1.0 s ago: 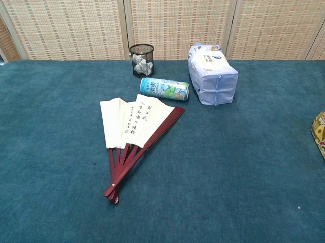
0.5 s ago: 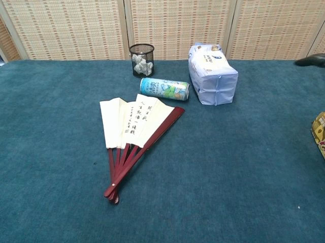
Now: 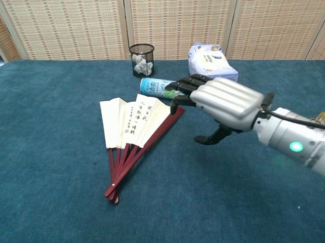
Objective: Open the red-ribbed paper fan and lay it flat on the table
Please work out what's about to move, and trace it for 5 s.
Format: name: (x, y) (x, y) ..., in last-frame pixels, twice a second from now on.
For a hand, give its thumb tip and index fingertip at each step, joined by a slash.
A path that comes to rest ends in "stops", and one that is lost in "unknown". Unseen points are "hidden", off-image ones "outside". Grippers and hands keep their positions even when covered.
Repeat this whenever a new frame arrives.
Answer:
red-ribbed paper fan: (134, 135) (134, 135) (134, 135) (129, 131) (117, 107) (102, 68) (89, 61) (80, 64) (79, 64) (78, 63) (75, 61)
right robot hand: (196, 139)/(173, 113) (166, 149)/(150, 131) (152, 150)/(143, 134) (143, 141)/(139, 134) (130, 107)/(128, 100) (117, 56)/(116, 47) (103, 44)/(102, 34) (93, 48)/(93, 37) (90, 48)/(90, 37) (83, 48)/(84, 37) (80, 45)/(81, 34)
left robot hand: outside outside outside outside outside (7, 118)/(15, 95) (42, 107)/(47, 78) (59, 92)/(56, 72) (63, 87)/(59, 70) (69, 90)/(60, 71) (69, 90)/(58, 72)

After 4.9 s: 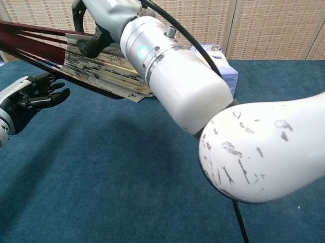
red-ribbed paper fan: (75, 61) (78, 63) (78, 60) (83, 56) (89, 59) (90, 77) (84, 99) (82, 113) (87, 113) (92, 115) (95, 130)
right robot hand: (79, 44)/(80, 33) (84, 45)/(85, 34) (87, 40)/(88, 29) (99, 26)/(100, 15) (114, 33)/(114, 22) (130, 67)/(129, 57) (139, 95)/(133, 88) (149, 111)/(126, 84) (165, 110)/(135, 65) (184, 117)/(156, 63) (197, 128)/(161, 77)
left robot hand: (69, 91)/(59, 72) (66, 84)/(55, 70) (59, 76)/(48, 63) (39, 69)/(29, 56) (13, 64)/(12, 46) outside (8, 125)/(14, 100) (5, 133)/(10, 104) (4, 130)/(8, 97) (1, 125)/(7, 91) outside

